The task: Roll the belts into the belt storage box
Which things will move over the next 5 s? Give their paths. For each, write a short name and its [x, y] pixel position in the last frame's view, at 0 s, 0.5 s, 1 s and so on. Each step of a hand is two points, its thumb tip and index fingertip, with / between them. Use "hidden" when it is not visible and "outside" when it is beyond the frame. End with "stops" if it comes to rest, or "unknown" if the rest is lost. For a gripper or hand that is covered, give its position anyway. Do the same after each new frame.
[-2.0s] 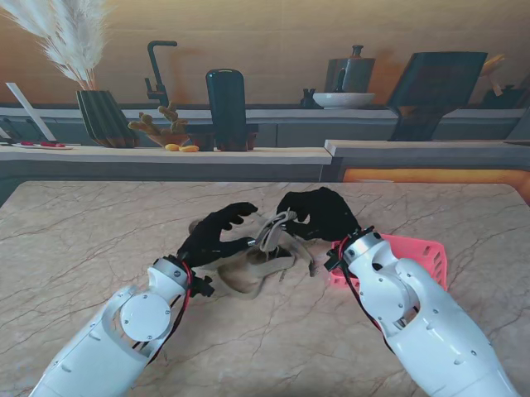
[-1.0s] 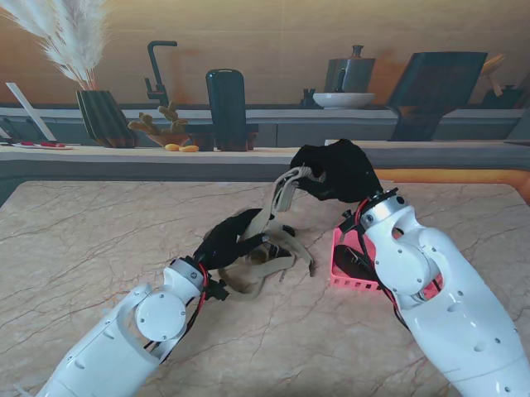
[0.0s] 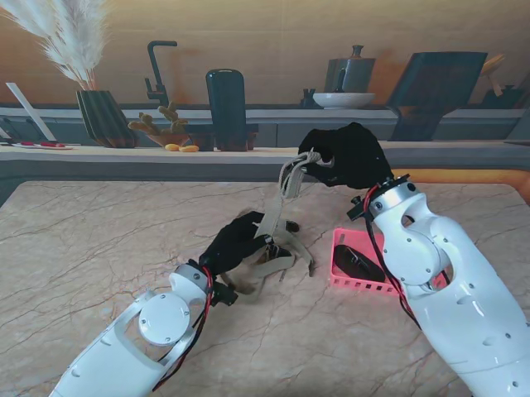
beige woven belt: [280, 198] [275, 204] [272, 203] [270, 203] [266, 206] [260, 211] [255, 218] [251, 222] [249, 221] [245, 224] [241, 223]
left hand: [271, 238]/[278, 222] [286, 251]/[284, 232] [282, 241]/[288, 233] [277, 241]/[290, 241] [277, 241]/[290, 243] [281, 243]/[292, 241] [279, 235]/[288, 231] [274, 234]/[281, 229] [272, 231]/[276, 225] [267, 228]/[269, 222] [264, 224]/[264, 218]
right hand: [301, 168]/[299, 152] [299, 172]/[297, 156] [294, 172]/[292, 156] [291, 174]/[291, 158] [283, 181]/[284, 166] [273, 194]/[275, 179] [265, 209]/[266, 194] [263, 220]/[264, 205] [263, 224]/[263, 207] [264, 231]/[257, 210] [264, 237]/[252, 213]

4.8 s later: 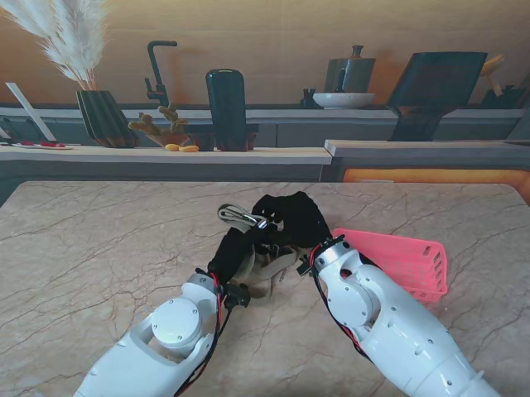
beige woven belt: [242, 223] [239, 222] [245, 223] [252, 225] [259, 231] [262, 238] [263, 241] [263, 243] [263, 245] [264, 238] [269, 219]
left hand: [264, 222]/[265, 218] [265, 227]/[261, 217] [271, 229]/[267, 214] [275, 237]/[274, 222] [277, 252]/[283, 238] [283, 267]/[290, 252] [284, 272]/[292, 257] [284, 274]/[292, 259] [284, 277]/[291, 261] [291, 261]/[290, 244] [265, 245]/[265, 220]
right hand: [266, 235]/[253, 212] [262, 241]/[250, 216] [267, 245]/[258, 220] [282, 249]/[271, 219] [298, 252]/[283, 211] [292, 250]/[273, 211] [280, 250]/[265, 223] [277, 254]/[263, 231] [276, 261]/[261, 239] [274, 251]/[266, 230] [278, 223]/[273, 200]

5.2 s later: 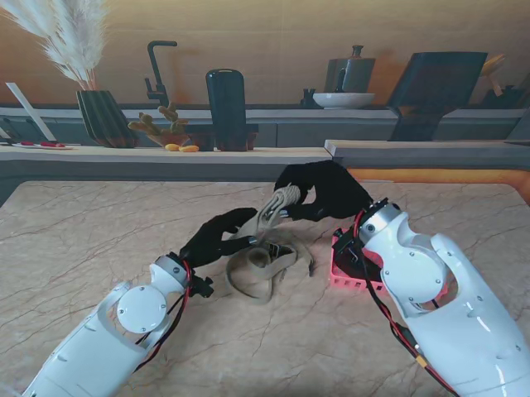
beige woven belt: [271, 213] [276, 196] [277, 189] [275, 192] [273, 194] [272, 194] [269, 199] [262, 208] [253, 216] [250, 222] [245, 227]
left hand: [255, 240]/[257, 212] [270, 241]/[274, 212] [275, 233]/[280, 208] [273, 234]/[276, 221] [276, 236]/[279, 222] [272, 238]/[285, 230] [267, 238]/[283, 234] [272, 244]/[287, 241] [267, 237]/[274, 229] [264, 235]/[267, 223] [258, 234]/[257, 218]
right hand: [280, 213]/[276, 189] [285, 189]/[282, 164] [286, 182]/[282, 157] [283, 186]/[281, 160] [282, 188]/[279, 162] [279, 187]/[279, 161] [274, 192]/[277, 166] [263, 199]/[267, 175] [256, 217]/[258, 194] [258, 227]/[254, 201] [259, 237]/[251, 208]

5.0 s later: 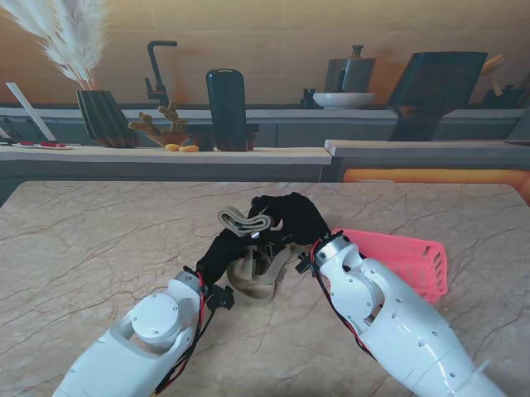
beige woven belt: [245, 227] [246, 230] [247, 228] [243, 228] [243, 228] [247, 228] [250, 227] [251, 225] [260, 223] [262, 226] [262, 228]
left hand: [258, 234]/[257, 218] [257, 230]/[247, 213] [260, 227]/[250, 208] [257, 225]/[248, 207] [256, 227]/[250, 209] [262, 227]/[257, 207] [267, 228]/[264, 212] [266, 232]/[264, 206] [270, 235]/[260, 208] [271, 238]/[266, 211] [266, 241]/[265, 215]
right hand: [259, 237]/[251, 208] [258, 244]/[244, 213] [255, 243]/[246, 212] [252, 246]/[246, 212] [256, 249]/[253, 220] [268, 248]/[264, 231] [272, 246]/[267, 233] [272, 245]/[268, 232] [271, 238]/[280, 210] [266, 224]/[284, 213] [255, 225]/[276, 213]

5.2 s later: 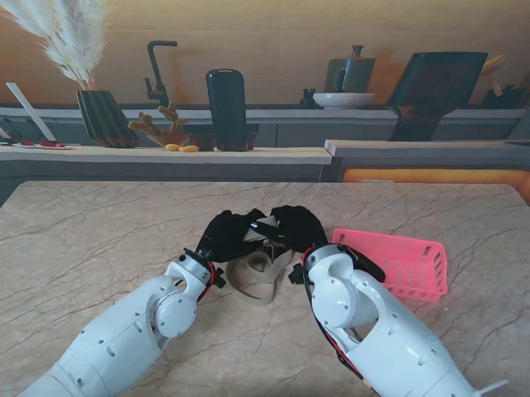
beige woven belt: [262, 229] [262, 229] [265, 229] [273, 225] [277, 216] [274, 211] [266, 214] [258, 216] [252, 218] [248, 223] [250, 222]
left hand: [264, 242]/[265, 216] [262, 242]/[264, 212] [263, 241]/[264, 206] [265, 241]/[265, 205] [269, 238]/[266, 204] [275, 235]/[263, 203] [276, 236]/[266, 197] [273, 233]/[267, 190] [269, 229]/[265, 195] [267, 225]/[267, 208] [268, 220]/[271, 209]
right hand: [251, 225]/[272, 213] [253, 229]/[272, 215] [266, 226]/[285, 215] [285, 217]/[302, 210] [292, 204]/[307, 202] [286, 197]/[300, 199] [278, 200]/[290, 207] [271, 204]/[279, 214] [263, 208]/[269, 222] [258, 213]/[261, 232] [269, 234]/[274, 242]

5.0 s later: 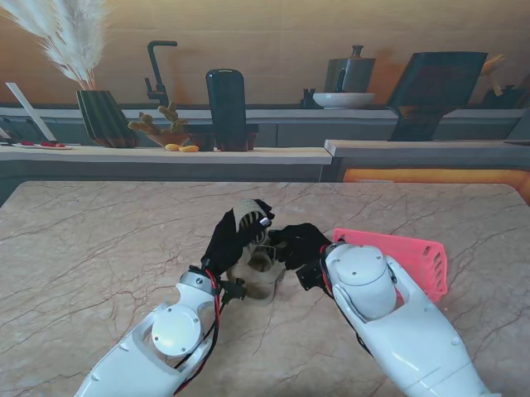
beige woven belt: [250, 222] [254, 222] [261, 225] [263, 228] [263, 230] [263, 232] stops
left hand: [268, 220]/[271, 209] [273, 225]/[264, 207] [277, 230]/[263, 207] [277, 235]/[266, 211] [275, 241]/[266, 214] [273, 244]/[266, 216] [271, 246]/[266, 218] [270, 246]/[265, 218] [268, 247]/[264, 219] [268, 247]/[264, 220] [272, 247]/[271, 218]
right hand: [269, 234]/[274, 242] [278, 231]/[283, 231] [277, 230]/[285, 220] [270, 240]/[278, 216] [268, 250]/[271, 214] [268, 244]/[270, 215] [261, 240]/[271, 216] [252, 231]/[273, 222] [247, 237]/[270, 221] [249, 237]/[270, 221] [264, 235]/[282, 220]

